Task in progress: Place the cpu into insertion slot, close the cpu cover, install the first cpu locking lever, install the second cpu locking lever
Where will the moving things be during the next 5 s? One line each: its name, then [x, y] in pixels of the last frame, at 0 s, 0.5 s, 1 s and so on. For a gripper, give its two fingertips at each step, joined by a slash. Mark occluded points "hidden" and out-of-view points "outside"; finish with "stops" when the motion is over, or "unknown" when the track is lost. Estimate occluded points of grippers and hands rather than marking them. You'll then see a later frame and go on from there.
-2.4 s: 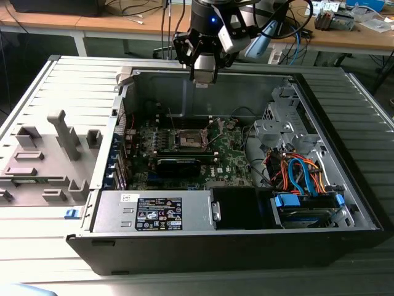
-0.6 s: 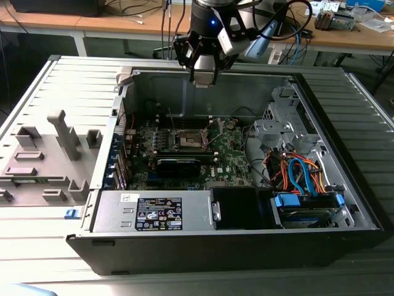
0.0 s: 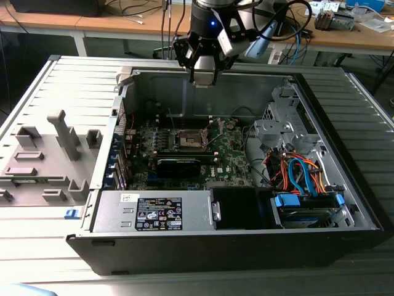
square silver CPU: [203, 79] [203, 79] [203, 80] [203, 81] [203, 82] [203, 83] [203, 84] [203, 85] [203, 86] stops
gripper: [212, 83]/[193, 82] [212, 83]/[193, 82] [212, 84]/[193, 83] [212, 84]/[193, 83] [211, 85]/[193, 84] [211, 86]/[192, 85] [211, 88]/[192, 87] [211, 88]/[192, 87] [211, 89]/[192, 88] stops

